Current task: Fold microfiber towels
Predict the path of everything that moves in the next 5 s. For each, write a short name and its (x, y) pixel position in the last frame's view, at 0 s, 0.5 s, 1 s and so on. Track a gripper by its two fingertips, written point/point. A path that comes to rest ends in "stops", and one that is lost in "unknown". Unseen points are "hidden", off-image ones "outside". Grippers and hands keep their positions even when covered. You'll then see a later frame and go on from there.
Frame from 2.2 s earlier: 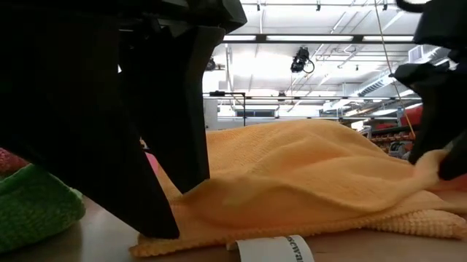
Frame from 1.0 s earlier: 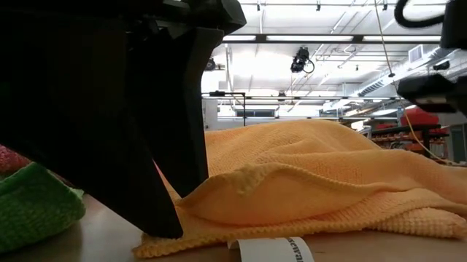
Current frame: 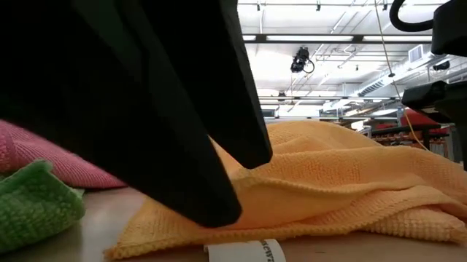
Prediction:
orange microfiber towel: (299, 186) (298, 186) (289, 185) (286, 186) (285, 186) (283, 186) (290, 184) (298, 182) (293, 175) (285, 180) (280, 187)
robot's left gripper: (259, 166)/(224, 222) (220, 201)/(217, 205) (148, 211)/(143, 215) (133, 233)/(119, 243) (169, 206)/outside outside (173, 201)/(172, 202) (166, 201)/(166, 202) (170, 127)/(170, 128) (152, 156)/(150, 157) (140, 185)/(130, 189)
robot's right gripper: outside outside outside outside outside outside outside/(434, 118) outside/(416, 73) (435, 105)/(364, 100) (399, 77)/(334, 77) (399, 83)/(335, 82)

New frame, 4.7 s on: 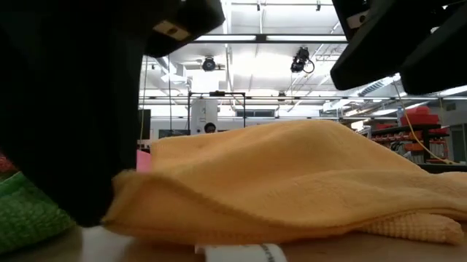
orange microfiber towel: (281, 186) (279, 187) (278, 189) (273, 192) (264, 194) (273, 189) (304, 175) (299, 150) (296, 135) (306, 138) (320, 141)
robot's left gripper: (116, 217)/(100, 225) (118, 196)/(112, 199) (49, 217)/(21, 225) (159, 177)/(133, 193) (125, 225)/outside (163, 244)/outside (206, 180)/(205, 181) (214, 67)/(213, 67) (226, 61)/(225, 61) (225, 61)/(222, 59) (146, 113)/(101, 140)
robot's right gripper: (399, 82)/(335, 81) (399, 84)/(336, 83) (392, 88)/(332, 86) (397, 117)/(338, 110) (397, 116)/(338, 110) (397, 116)/(338, 110) (419, 88)/(344, 89) outside/(339, 1) (345, 46)/(299, 49) (327, 109)/(325, 109) (382, 102)/(379, 102)

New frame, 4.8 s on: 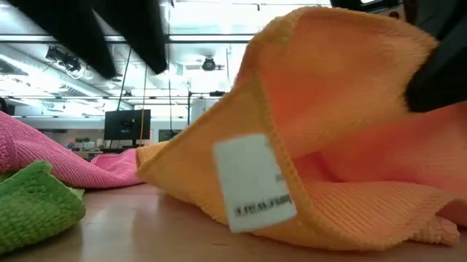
orange microfiber towel: (321, 140) (319, 143) (316, 146) (313, 145) (307, 141) (298, 154) (289, 166) (283, 180) (281, 186) (269, 186) (276, 186)
green microfiber towel: (32, 208) (31, 207) (32, 206) (40, 208) (47, 210) stops
robot's left gripper: (161, 77)/(112, 84) (145, 136)/(112, 163) (156, 148)/(132, 176) (167, 152)/(156, 167) (145, 136)/(145, 137) (134, 154)/(133, 156) (131, 162)/(129, 168) (150, 142)/(148, 145) (189, 174)/(185, 185) (168, 174)/(159, 187) (169, 118)/(163, 126)
robot's right gripper: (396, 101)/(393, 100) (374, 102)/(371, 102) (365, 101)/(363, 101) (363, 101)/(361, 100) (346, 65)/(344, 65) (298, 96)/(293, 96) (319, 109)/(310, 108) (390, 95)/(327, 107) (440, 156)/(385, 151) outside/(417, 207) (452, 109)/(406, 116)

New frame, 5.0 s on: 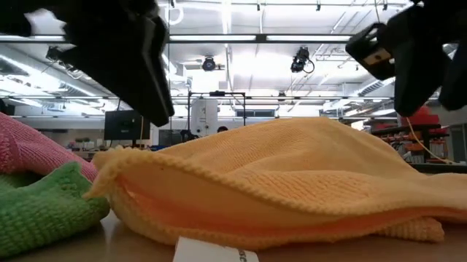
orange microfiber towel: (276, 186) (276, 186) (276, 186) (275, 185) (272, 182) (272, 182) (275, 185) (270, 183) (277, 165) (293, 164) (307, 173)
robot's left gripper: (170, 118)/(164, 126) (171, 141)/(165, 148) (145, 152)/(134, 158) (141, 165)/(138, 160) (147, 156)/(138, 133) (155, 142)/(146, 113) (149, 185)/(141, 165) (170, 140)/(169, 137) (214, 83)/(215, 78) (243, 80)/(244, 78) (272, 92)/(273, 89)
robot's right gripper: (449, 106)/(404, 114) (460, 99)/(410, 106) outside/(425, 96) (429, 88)/(388, 93) (433, 82)/(390, 89) (433, 82)/(390, 89) (431, 79)/(388, 87) (430, 76)/(387, 84) (397, 52)/(351, 61) (436, 28)/(377, 43) (427, 82)/(383, 84)

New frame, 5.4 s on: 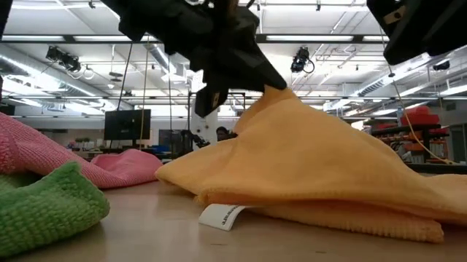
orange microfiber towel: (310, 173) (310, 179) (306, 172) (302, 168) (301, 167) (301, 167) (305, 167) (310, 167) (317, 159) (320, 157) (316, 163)
green microfiber towel: (45, 210) (45, 210) (45, 210) (45, 210) (45, 210) (45, 210) (60, 211) (79, 213) (84, 212) stops
robot's left gripper: (282, 93)/(284, 89) (284, 133)/(292, 120) (274, 108)/(286, 78) (238, 91)/(230, 75) (210, 110)/(186, 105) (215, 114)/(168, 159) (239, 168)/(192, 211) (257, 166)/(217, 208) (260, 158)/(258, 160) (323, 75)/(321, 78) (345, 112)/(343, 114)
robot's right gripper: (431, 50)/(392, 60) (429, 53)/(391, 62) outside/(426, 60) outside/(440, 49) outside/(432, 50) (461, 38)/(412, 50) (450, 43)/(404, 54) (445, 42)/(403, 55) (439, 37)/(399, 51) (440, 36)/(402, 50) (461, 47)/(423, 59)

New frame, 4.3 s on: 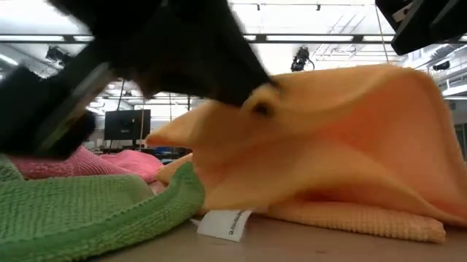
orange microfiber towel: (321, 154) (317, 161) (313, 167) (310, 172) (310, 172) (310, 172) (310, 172) (313, 172) (315, 171) (318, 164) (325, 155)
robot's left gripper: (285, 103)/(282, 107) (341, 105)/(339, 109) (348, 108)/(340, 117) (342, 113)/(338, 118) (340, 116)/(336, 120) (340, 115)/(337, 118) (336, 101)/(332, 106) (236, 112)/(226, 120) (221, 101)/(202, 120) (216, 109)/(211, 114) (251, 74)/(251, 75)
robot's right gripper: (439, 34)/(398, 49) outside/(447, 51) (392, 84)/(373, 88) (382, 105)/(364, 109) (397, 95)/(359, 99) (383, 148)/(353, 137) (367, 136)/(362, 134) (383, 139)/(380, 140) (388, 142)/(385, 142) (399, 144)/(396, 145) (459, 96)/(452, 101)

